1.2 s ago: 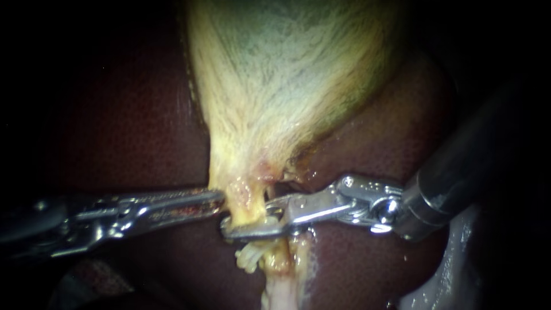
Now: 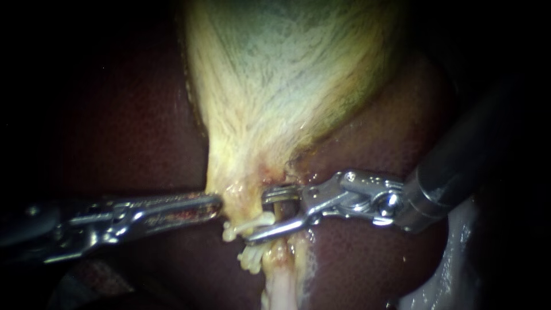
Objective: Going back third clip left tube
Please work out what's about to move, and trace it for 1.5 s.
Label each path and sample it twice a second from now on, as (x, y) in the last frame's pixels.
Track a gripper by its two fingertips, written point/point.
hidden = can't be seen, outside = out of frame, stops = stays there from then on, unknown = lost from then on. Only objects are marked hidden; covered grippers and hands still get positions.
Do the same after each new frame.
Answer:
white surgical clip: (248, 226) (249, 225) (251, 222) (268, 217)
left gripper: (221, 199)/(221, 208) (221, 195)/(221, 205) (223, 191)/(223, 201) (251, 187)/(251, 197)
right gripper: (244, 199)/(246, 239) (286, 190)/(292, 235) (333, 158)/(340, 211) (332, 159)/(339, 213)

